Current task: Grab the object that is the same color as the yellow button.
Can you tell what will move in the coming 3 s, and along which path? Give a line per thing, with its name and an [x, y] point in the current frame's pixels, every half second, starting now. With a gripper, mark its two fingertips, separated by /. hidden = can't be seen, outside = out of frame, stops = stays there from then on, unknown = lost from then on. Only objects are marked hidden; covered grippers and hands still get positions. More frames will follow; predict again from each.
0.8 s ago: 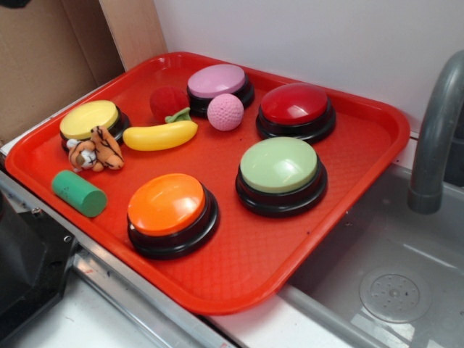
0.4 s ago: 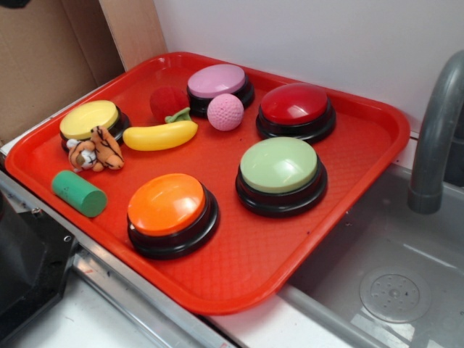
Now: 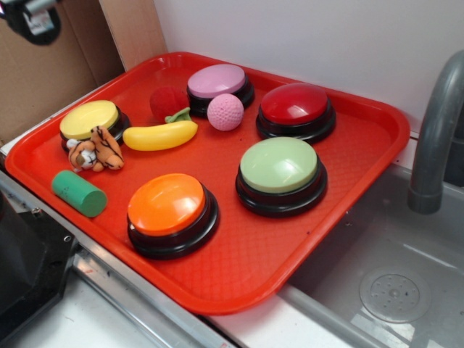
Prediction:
yellow toy banana: [160, 137] [160, 137] [160, 137] [158, 139] [156, 141] [144, 139] [129, 103]
plush tiger toy: [96, 152] [96, 152] [96, 152] [96, 152] [96, 152] [89, 156] [87, 157]
robot's right gripper: [18, 28]/[46, 46] [71, 64]/[90, 90] [114, 104]/[125, 129] [149, 141]/[157, 167] [158, 150]/[165, 175] [149, 155]/[157, 170] [135, 123]/[152, 132]

